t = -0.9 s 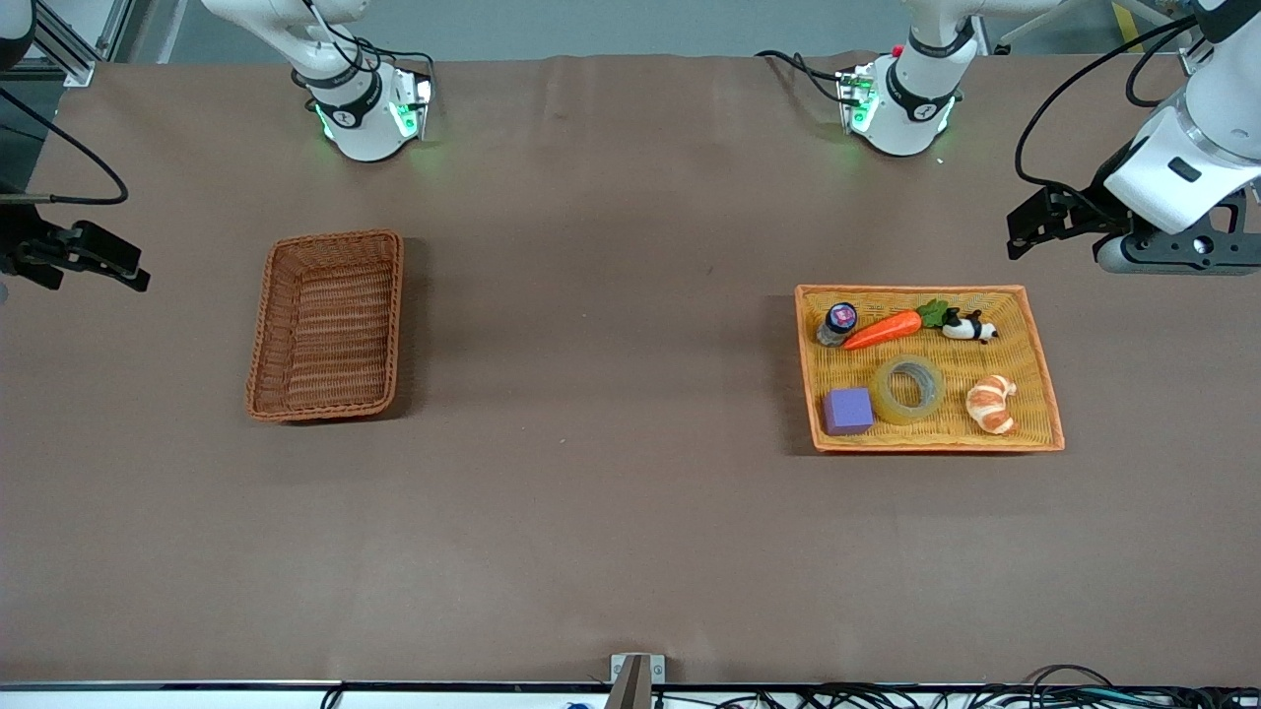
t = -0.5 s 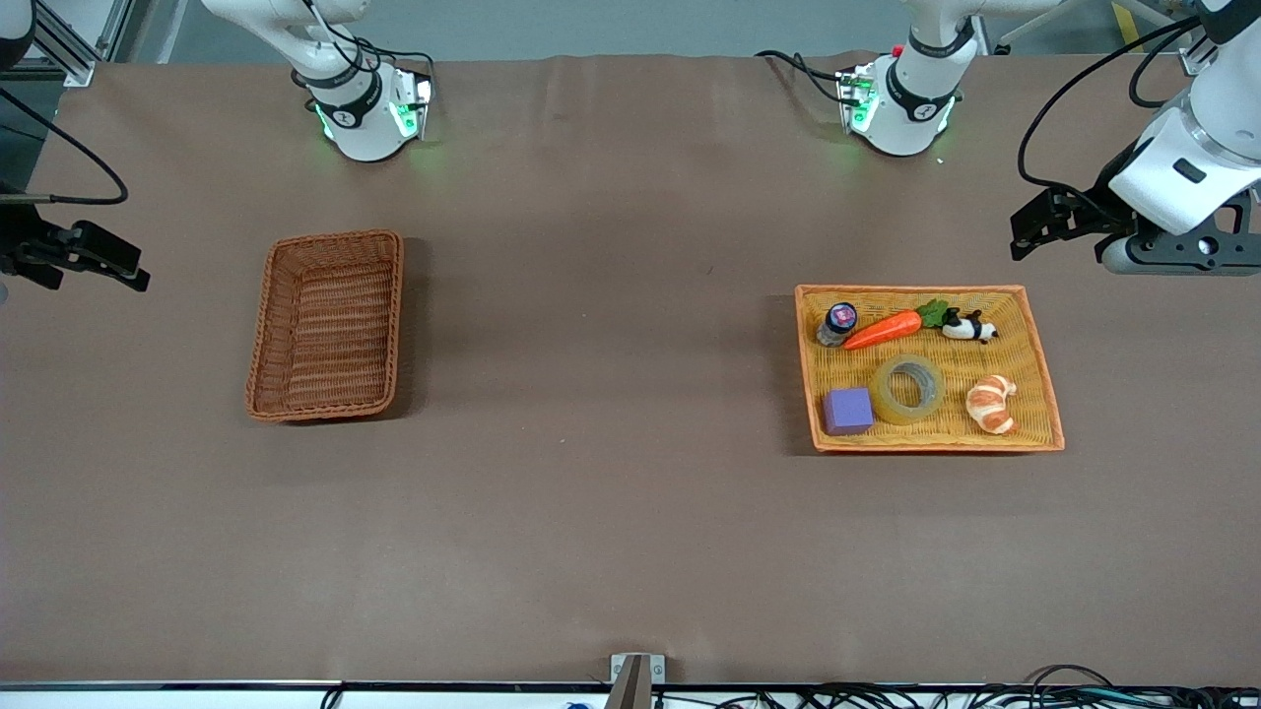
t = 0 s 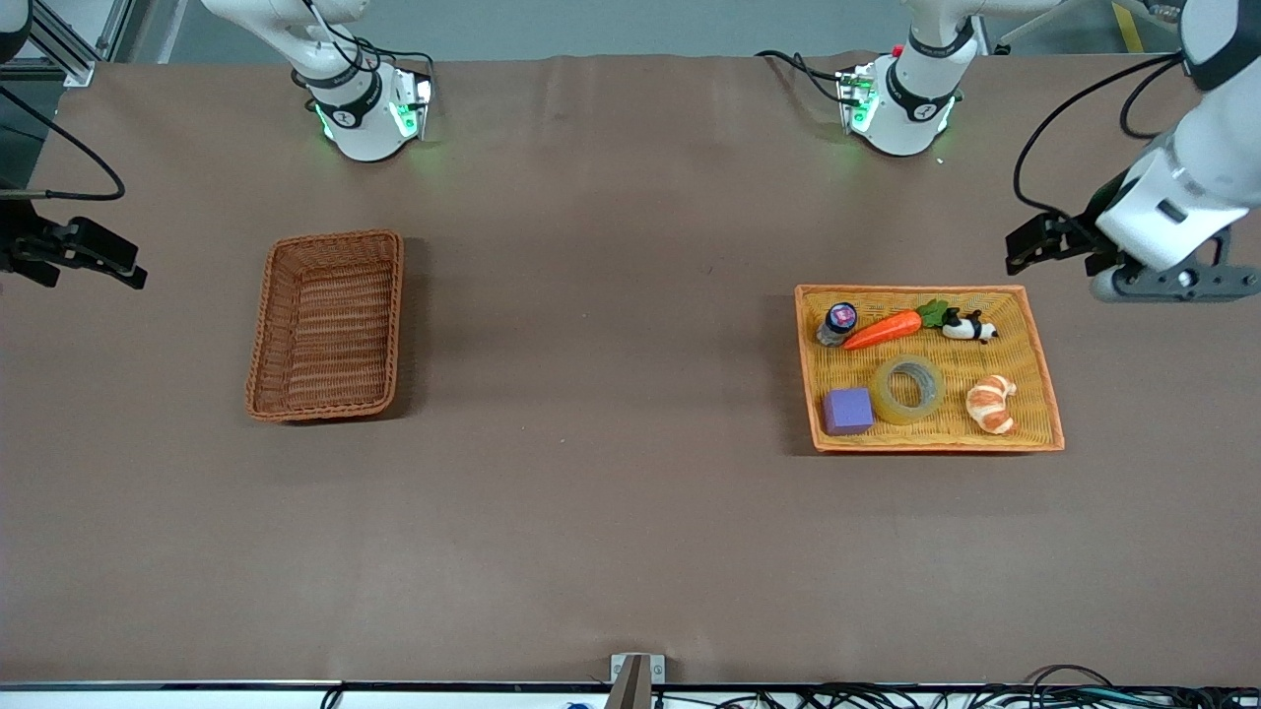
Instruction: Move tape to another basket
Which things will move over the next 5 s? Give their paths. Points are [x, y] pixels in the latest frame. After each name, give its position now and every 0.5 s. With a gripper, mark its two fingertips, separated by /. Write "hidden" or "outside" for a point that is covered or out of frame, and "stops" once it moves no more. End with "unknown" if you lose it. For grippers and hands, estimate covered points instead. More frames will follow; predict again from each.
yellow tape roll: [906, 390] [906, 390] [906, 390] [909, 388] [916, 384] [923, 379] [873, 367] [744, 342] [608, 333] [568, 352] [567, 353]
robot's left gripper: [1010, 269]/[1083, 270] [963, 326]/[1028, 325] [928, 371]/[985, 370] [910, 394]/[962, 393] [913, 391]/[939, 390] [940, 392]/[952, 391] [922, 367]/[935, 369] [766, 343]/[780, 342] [630, 335]/[642, 335] [583, 346]/[601, 347] [585, 360]/[637, 357]
robot's right gripper: [59, 279]/[140, 281] [58, 277]/[139, 279] [60, 277]/[141, 279] [60, 277]/[141, 279] [61, 277]/[141, 279] [62, 277]/[143, 279] [63, 277]/[143, 278] [63, 277]/[143, 279] [61, 277]/[142, 279] [68, 278]/[148, 280] [111, 286]/[189, 283]

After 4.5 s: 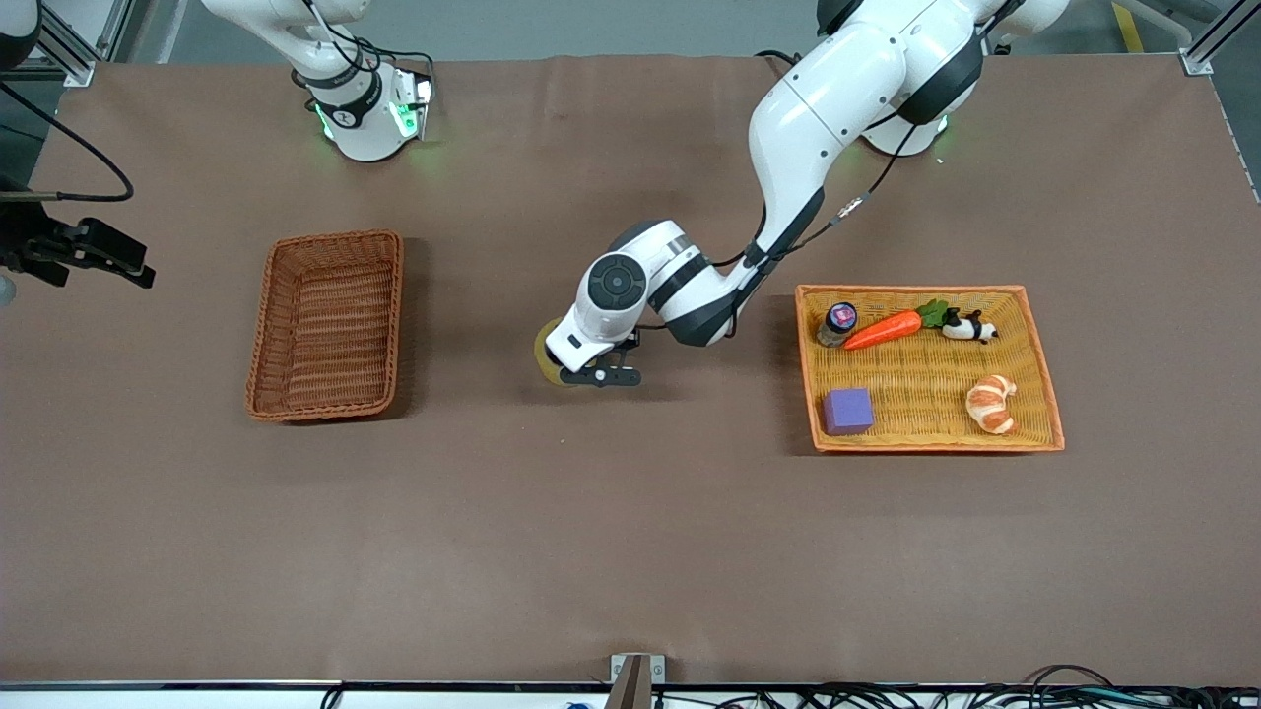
yellow tape roll: [567, 353] [567, 353] [567, 353] [567, 353] [567, 353] [567, 353] [567, 353] [510, 358] [355, 338] [325, 315] [338, 314]
robot's left gripper: [582, 346]/[601, 347] [586, 361]/[640, 357] [710, 379]/[774, 366] [852, 335]/[925, 322] [998, 256]/[1079, 254] [1025, 247]/[1106, 249] [1018, 255]/[1099, 256] [1024, 254]/[1104, 255] [1025, 253]/[1106, 254] [1039, 255]/[1120, 256] [1047, 256]/[1128, 257]
robot's right gripper: [68, 278]/[148, 280] [115, 286]/[192, 283] [343, 316]/[409, 309] [496, 316]/[549, 313] [517, 336]/[566, 335] [515, 349]/[558, 349] [536, 355]/[547, 356] [488, 362]/[501, 364] [317, 348]/[332, 347] [289, 321]/[302, 319] [306, 319]/[318, 318]

